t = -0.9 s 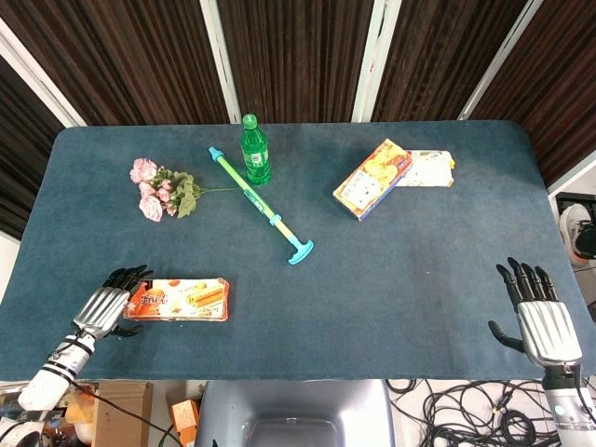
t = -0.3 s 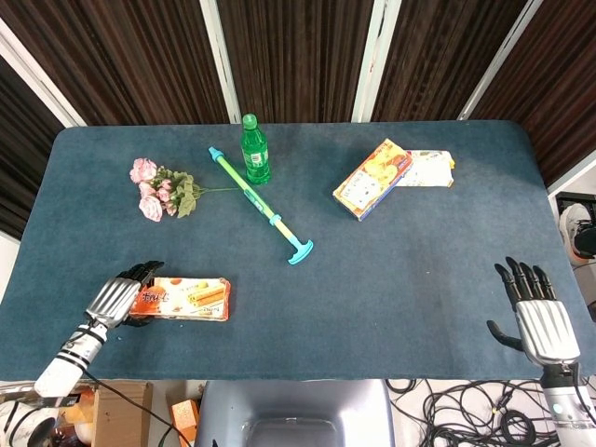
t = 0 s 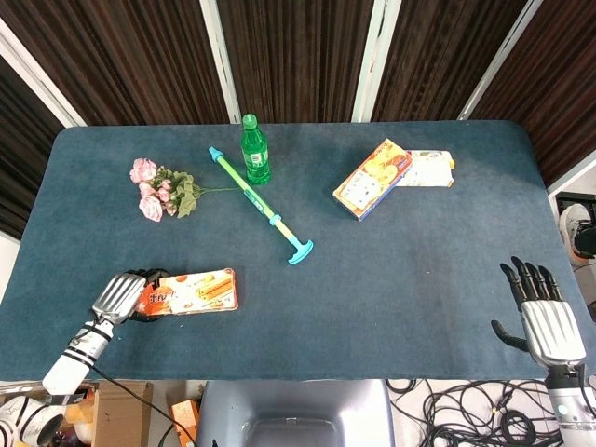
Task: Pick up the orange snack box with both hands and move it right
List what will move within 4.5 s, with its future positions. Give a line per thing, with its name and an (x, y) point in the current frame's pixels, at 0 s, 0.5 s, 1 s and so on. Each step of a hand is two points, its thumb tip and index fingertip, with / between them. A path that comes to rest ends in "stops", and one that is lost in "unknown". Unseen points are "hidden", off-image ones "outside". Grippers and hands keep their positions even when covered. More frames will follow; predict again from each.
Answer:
orange egg-roll snack box: (186, 292) (207, 286) (224, 281) (226, 278) (226, 279) (228, 282) (229, 274) (261, 267) (332, 271) (364, 278)
left robot hand: (160, 317)/(169, 274) (179, 312)/(188, 265) (195, 305)/(208, 261) (198, 302)/(210, 257) (198, 304)/(211, 257) (199, 307)/(212, 260) (198, 305)/(206, 246) (154, 298)/(156, 235) (120, 300)/(119, 239) (108, 306)/(104, 245)
right robot hand: (493, 321)/(501, 264) (439, 304)/(440, 243) (336, 295)/(316, 230) (283, 307)/(261, 246) (264, 306)/(243, 248) (266, 304)/(249, 255) (266, 296)/(252, 248) (300, 291)/(287, 243) (365, 296)/(355, 251) (403, 304)/(394, 253)

